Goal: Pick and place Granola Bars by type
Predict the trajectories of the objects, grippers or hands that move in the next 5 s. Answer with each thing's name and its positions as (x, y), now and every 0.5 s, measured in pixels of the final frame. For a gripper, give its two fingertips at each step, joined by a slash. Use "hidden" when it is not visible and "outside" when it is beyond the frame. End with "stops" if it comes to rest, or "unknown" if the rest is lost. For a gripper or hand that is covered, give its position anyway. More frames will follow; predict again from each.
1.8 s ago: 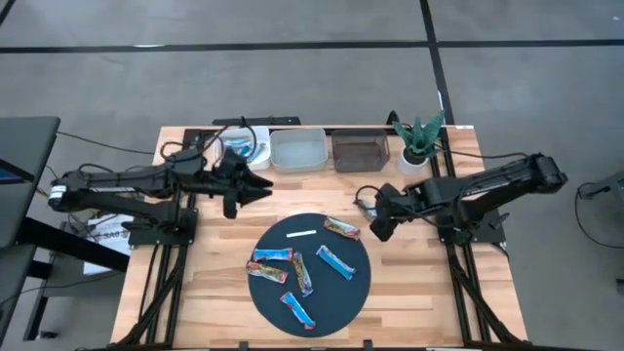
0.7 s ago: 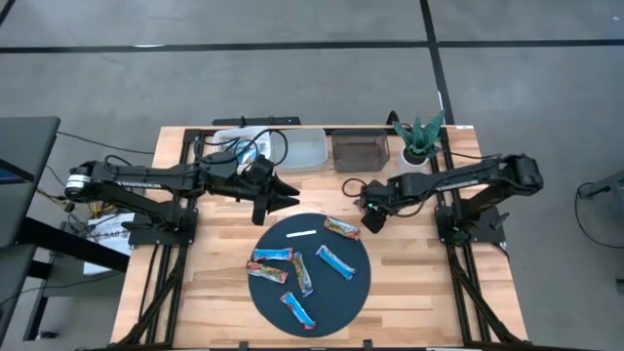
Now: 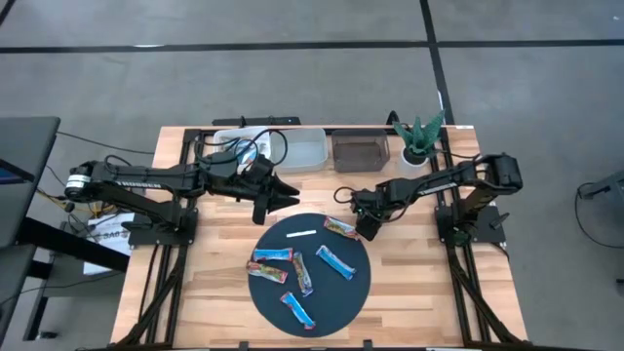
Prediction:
yellow and dark blue granola bar: (370, 212) (360, 205) (341, 176) (317, 142) (300, 136) (298, 152) stops
robot's left gripper: (300, 194)/(299, 201) (299, 187)/(300, 193) (303, 185)/(306, 189) (308, 172)/(310, 177) (306, 170)/(305, 175) (302, 172)/(301, 178) (297, 190)/(295, 197) (268, 205)/(266, 212) (256, 225)/(253, 234) stops
robot's right gripper: (370, 223)/(375, 216) (368, 220)/(369, 218) (344, 186)/(346, 185) (320, 152)/(322, 151) (301, 144)/(304, 143) (298, 143)/(305, 139) (325, 221)/(329, 212) (337, 260)/(342, 252) (340, 259)/(345, 251) (331, 265)/(338, 255) (339, 274)/(346, 261)

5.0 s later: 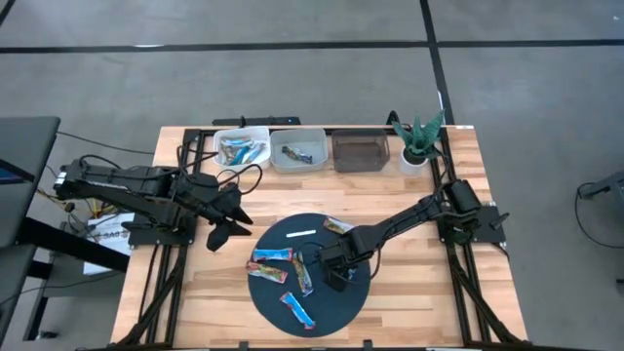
blue granola bar: (335, 262) (335, 262) (325, 221) (315, 179) (310, 148) (311, 144) (312, 151) stops
robot's left gripper: (252, 225)/(251, 234) (253, 223)/(252, 232) (259, 209)/(260, 217) (276, 192)/(279, 198) (281, 191)/(282, 197) (281, 189)/(282, 196) (281, 191)/(282, 198) (269, 196)/(269, 203) (257, 194)/(256, 201) stops
robot's right gripper: (339, 274)/(346, 261) (340, 266)/(342, 263) (316, 255)/(317, 254) (305, 201)/(306, 200) (310, 157)/(312, 157) (306, 143)/(314, 143) (299, 183)/(307, 180) (308, 256)/(315, 251) (298, 278)/(305, 272) stops

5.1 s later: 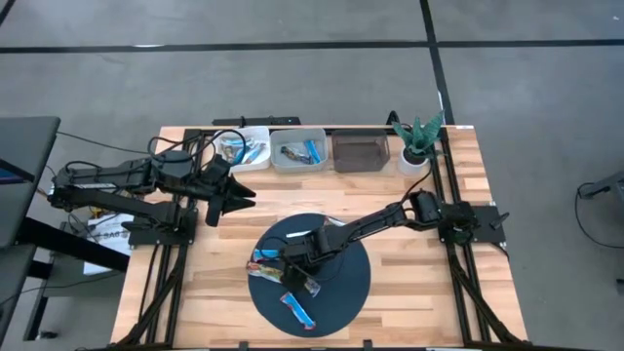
yellow and dark blue granola bar: (304, 277) (305, 276) (301, 252) (296, 193) (301, 142) (300, 145) (301, 151) hidden (299, 152) stops
robot's left gripper: (256, 196)/(255, 204) (256, 196)/(256, 204) (248, 212)/(247, 220) (245, 217)/(243, 225) (248, 194)/(251, 201) (248, 188)/(252, 194) (249, 197)/(250, 204) (252, 216)/(250, 224) (253, 219)/(252, 227) (256, 212)/(256, 220) (258, 207)/(259, 214)
robot's right gripper: (297, 279)/(306, 271) (302, 274)/(303, 274) (297, 248)/(297, 248) (295, 192)/(295, 192) (303, 144)/(304, 144) (300, 139)/(305, 137) (303, 161)/(310, 155) (319, 212)/(320, 202) (326, 232)/(327, 222) (351, 230)/(353, 222) (349, 237)/(353, 225)

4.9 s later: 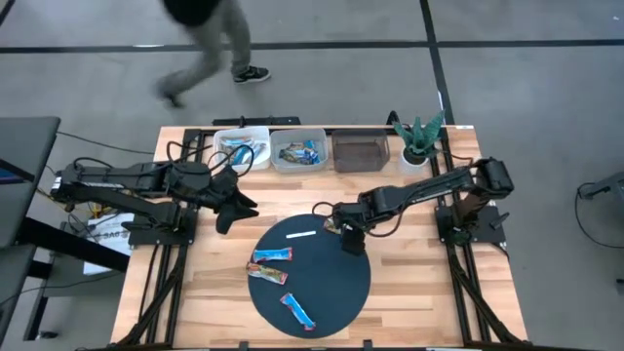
yellow and red granola bar: (342, 228) (342, 228) (341, 227) (340, 225) (335, 206) (340, 168) hidden hidden hidden hidden hidden
robot's left gripper: (257, 207)/(258, 214) (261, 209)/(263, 216) (262, 210)/(264, 217) (262, 210)/(264, 217) (263, 209)/(265, 216) (264, 205)/(266, 211) (267, 183)/(272, 189) (271, 181)/(275, 187) (272, 206)/(273, 213) (256, 234)/(255, 242) (244, 242)/(242, 251)
robot's right gripper: (349, 235)/(353, 224) (347, 242)/(349, 230) (346, 234)/(347, 228) (343, 228)/(343, 228) (335, 214)/(335, 214) (321, 165)/(321, 165) (351, 145)/(351, 145) (356, 147)/(361, 145) (332, 172)/(338, 166) (315, 238)/(316, 229) (313, 291)/(316, 284)

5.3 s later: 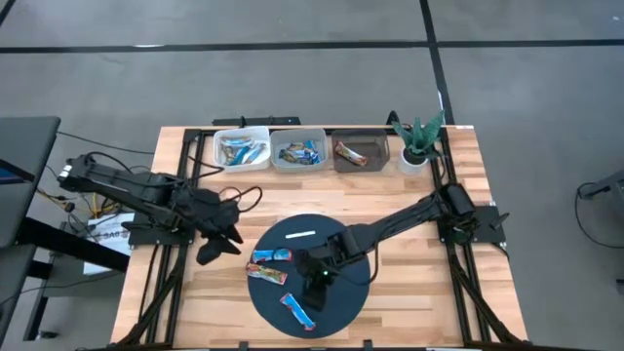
blue and red granola bar: (273, 254) (273, 254) (273, 254) (273, 254) (280, 242) (296, 204) (305, 179) (308, 175) (309, 173) (321, 163) (345, 143)
robot's left gripper: (242, 244)/(240, 253) (253, 247)/(252, 257) (269, 252)/(270, 261) (268, 253)/(269, 262) (271, 256)/(272, 256) (300, 209)/(300, 209) (304, 184)/(305, 184) (312, 175)/(313, 176) (312, 175)/(313, 176) (309, 171)/(314, 178) (296, 171)/(302, 180)
robot's right gripper: (308, 300)/(311, 292) (326, 259)/(328, 251) (349, 236)/(351, 228) (352, 230)/(354, 222) (351, 229)/(353, 221) (330, 194)/(335, 187) (317, 167)/(325, 161) (306, 166)/(313, 161) (308, 164)/(309, 163) (317, 152)/(318, 151) (342, 130)/(343, 129)

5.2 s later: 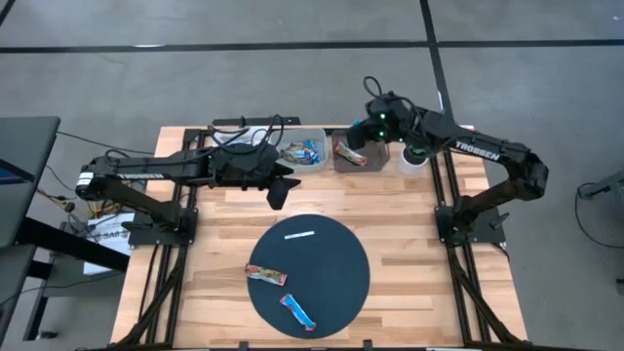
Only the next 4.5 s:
blue and red granola bar: (355, 136) (356, 147) (356, 152) (356, 152) (356, 152) (356, 152) (356, 152) (356, 152) hidden hidden
yellow and red granola bar: (266, 275) (266, 275) (266, 275) (266, 275) (266, 275) (266, 275) (265, 277) (277, 237) (294, 183) (306, 179)
robot's left gripper: (294, 172)/(300, 181) (291, 173)/(297, 182) (278, 200)/(281, 210) (257, 223)/(258, 235) (256, 258)/(255, 270) (260, 266)/(258, 279) (258, 274)/(257, 280) (271, 250)/(272, 252) (296, 186)/(297, 188) (308, 184)/(308, 185)
robot's right gripper: (354, 128)/(356, 127) (360, 122)/(365, 120) (344, 138)/(353, 134) (339, 224)/(337, 214) (339, 234)/(339, 224) (339, 234)/(338, 225) (339, 236)/(339, 227) (338, 233)/(338, 224) (315, 189)/(317, 182) (310, 168)/(313, 160)

